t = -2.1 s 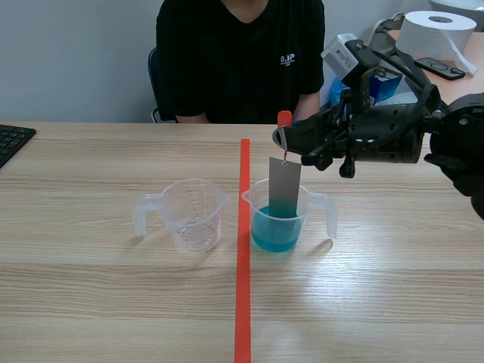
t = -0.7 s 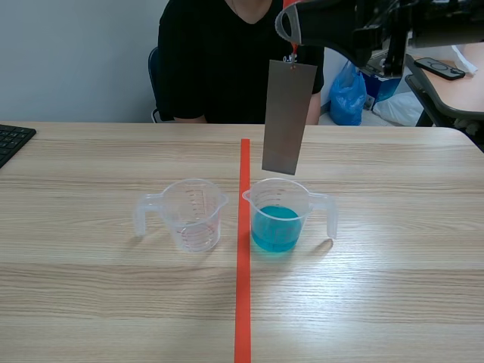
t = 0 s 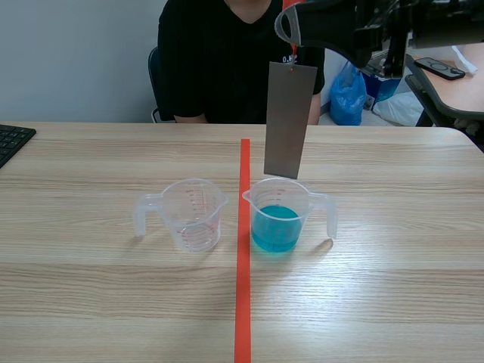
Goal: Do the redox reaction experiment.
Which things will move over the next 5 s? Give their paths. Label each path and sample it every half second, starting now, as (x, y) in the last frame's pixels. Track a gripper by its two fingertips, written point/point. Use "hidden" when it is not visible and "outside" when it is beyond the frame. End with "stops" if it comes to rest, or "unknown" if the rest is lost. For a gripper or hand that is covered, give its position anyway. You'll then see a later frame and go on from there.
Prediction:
robot's left gripper: outside outside (102, 194)/(102, 194) (209, 173)/(209, 173) (237, 169)/(237, 169) (248, 170)/(248, 170) (248, 170)/(248, 170) (248, 170)/(248, 170) (238, 173)/(238, 173) (78, 213)/(78, 213) outside

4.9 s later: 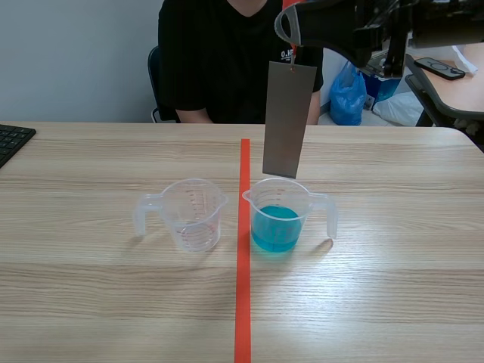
metal plate with red clip: (287, 107) (275, 104) (237, 79) (191, 93) (175, 123) (182, 151) (191, 171) (188, 186) (180, 204) (174, 219) (174, 219)
robot's right gripper: (283, 21)/(284, 20) (272, 17)/(273, 17) outside outside (143, 43)/(145, 42) (152, 91)/(153, 90) (166, 125)/(167, 124) (167, 131)/(178, 121) (115, 182)/(156, 133) (76, 176)/(131, 124) (198, 204)/(252, 145)

